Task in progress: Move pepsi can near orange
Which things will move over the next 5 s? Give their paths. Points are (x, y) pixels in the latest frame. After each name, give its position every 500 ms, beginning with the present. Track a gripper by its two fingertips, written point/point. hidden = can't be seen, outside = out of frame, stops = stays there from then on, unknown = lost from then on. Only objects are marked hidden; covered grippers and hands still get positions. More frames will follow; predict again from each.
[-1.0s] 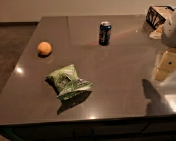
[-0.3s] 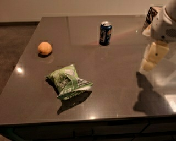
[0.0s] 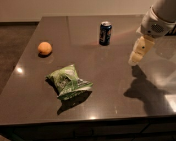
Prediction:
blue pepsi can: (105, 33) (105, 33) (105, 33) (105, 33) (105, 33) (105, 33) (103, 34) (101, 32) (93, 30) (79, 31) (67, 35)
robot gripper: (131, 63)/(138, 31) (117, 53)/(128, 27) (106, 47)/(119, 24) (99, 42)/(114, 21) (95, 37)/(110, 20) (94, 34)/(107, 21) (97, 33)/(103, 27) (95, 30)/(101, 25) (88, 29)/(93, 24) (73, 31)/(79, 25) (62, 36)/(67, 29)

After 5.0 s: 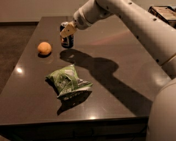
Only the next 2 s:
blue pepsi can: (67, 35) (60, 39) (57, 41) (57, 42) (58, 43)
robot gripper: (62, 36)/(67, 29) (55, 40)/(61, 32) (52, 43)/(58, 35) (51, 45)/(59, 33) (50, 48)/(61, 31)

